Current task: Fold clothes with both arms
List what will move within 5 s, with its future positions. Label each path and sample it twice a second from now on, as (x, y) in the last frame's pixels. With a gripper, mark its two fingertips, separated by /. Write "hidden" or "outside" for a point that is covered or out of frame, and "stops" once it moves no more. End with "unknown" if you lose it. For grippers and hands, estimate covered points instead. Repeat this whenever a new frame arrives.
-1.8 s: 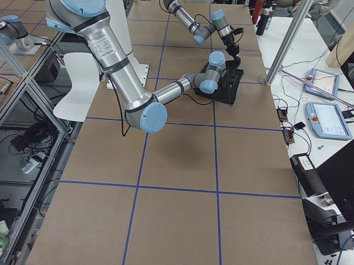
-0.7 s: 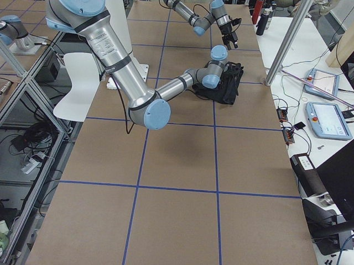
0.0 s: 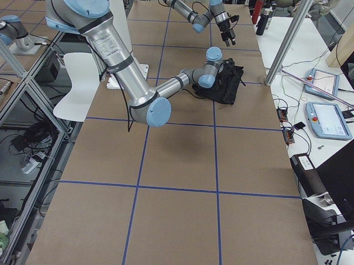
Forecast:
robot's right gripper: (218, 76)/(221, 87) (217, 80)/(220, 87) (216, 82)/(219, 88) (217, 83)/(220, 88) (217, 84)/(220, 89) (215, 85)/(217, 89) (215, 87)/(217, 90) (216, 88)/(216, 88) (224, 86)/(224, 86) (228, 92)/(228, 92) (229, 92)/(230, 95)

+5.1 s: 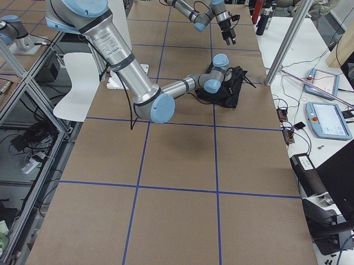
robot's left gripper: (229, 45)/(234, 44) (229, 43)/(234, 42) (231, 28)/(233, 29) (231, 12)/(232, 15) outside/(220, 5) outside/(213, 5) outside/(208, 1) outside outside outside outside
robot's right gripper: (229, 91)/(231, 95) (232, 84)/(236, 95) (238, 88)/(241, 100) (233, 100)/(237, 112) (216, 109)/(218, 122) (205, 125)/(206, 139) (200, 137)/(200, 153) (189, 149)/(188, 167) (179, 157)/(176, 176) (181, 159)/(179, 179) (193, 165)/(192, 184)

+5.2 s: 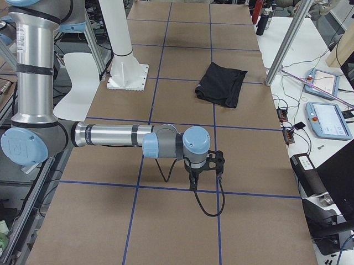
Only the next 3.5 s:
robot's right gripper: (194, 165)/(194, 185) (195, 167)/(193, 187) (195, 167)/(193, 186) (195, 166)/(194, 186) (195, 166)/(194, 186) (195, 166)/(194, 186) (197, 166)/(196, 186) (204, 167)/(203, 187)

